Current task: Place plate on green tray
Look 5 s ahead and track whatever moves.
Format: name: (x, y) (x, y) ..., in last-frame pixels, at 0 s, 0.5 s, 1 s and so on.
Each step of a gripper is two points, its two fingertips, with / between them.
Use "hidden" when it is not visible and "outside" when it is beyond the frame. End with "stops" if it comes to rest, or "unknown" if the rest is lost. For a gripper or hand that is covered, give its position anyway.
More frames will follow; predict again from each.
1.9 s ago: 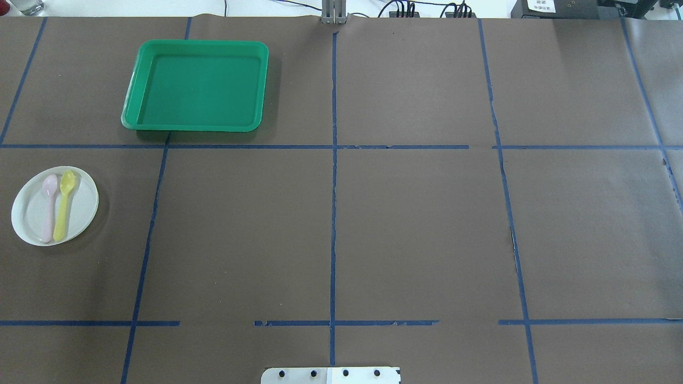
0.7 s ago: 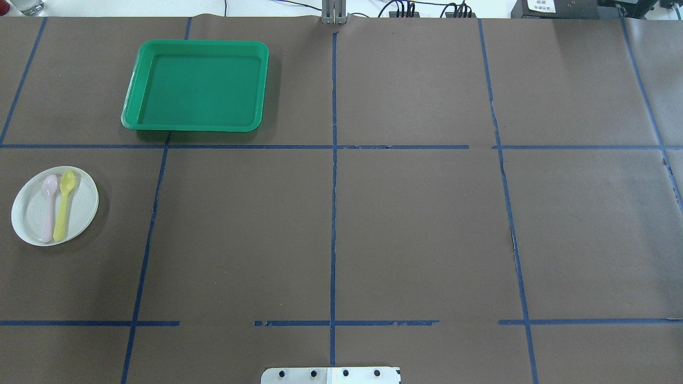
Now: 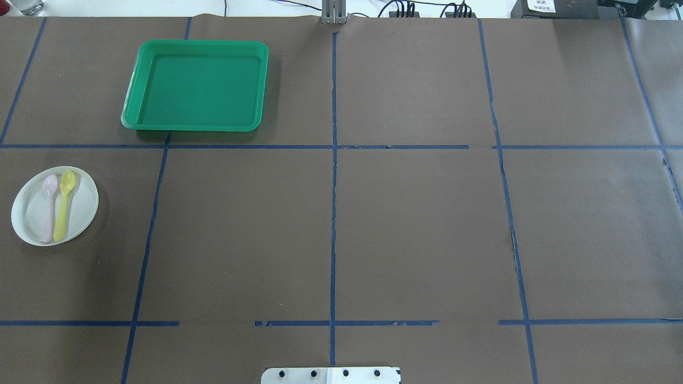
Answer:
white plate: (54, 206) (54, 206) (54, 206) (54, 206) (54, 206) (54, 206) (51, 208) (56, 194) (69, 163) (114, 111) (147, 86)
pink spoon: (48, 206) (48, 206) (48, 206) (48, 206) (48, 206) (50, 206) (56, 209) (66, 195) (78, 164) (120, 109) (152, 84)
yellow spoon: (64, 204) (64, 204) (64, 204) (64, 204) (64, 204) (65, 204) (69, 207) (78, 192) (91, 159) (132, 105) (163, 79)
black robot gripper: outside (25, 183)/(1, 192) (38, 197)/(15, 204) (38, 201)/(15, 207) (36, 204)/(14, 209) (30, 207)/(15, 210) (19, 208)/(11, 210) (20, 196)/(15, 198) (34, 172)/(30, 174) (79, 122)/(75, 124) (113, 99)/(110, 101)

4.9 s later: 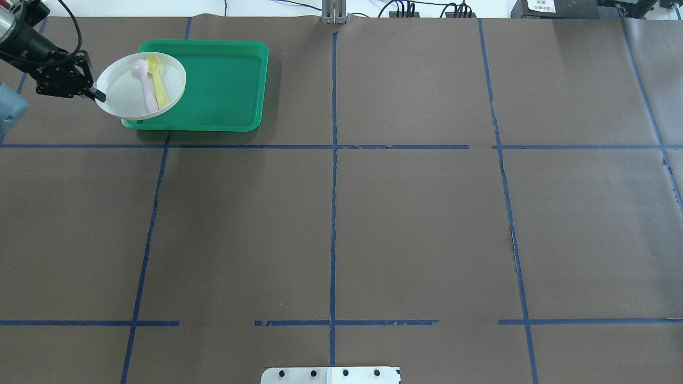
white plate: (140, 86) (173, 84) (200, 83) stops
pink spoon: (145, 84) (176, 82) (200, 82) (203, 89) stops
yellow spoon: (157, 80) (186, 78) (210, 77) (211, 82) stops
black robot gripper: (105, 98)/(101, 100) (142, 100)/(139, 102) (171, 100)/(166, 104) (174, 93)/(158, 109) (161, 76)/(133, 102) (112, 73)/(80, 94) (53, 74)/(19, 87) outside outside outside outside

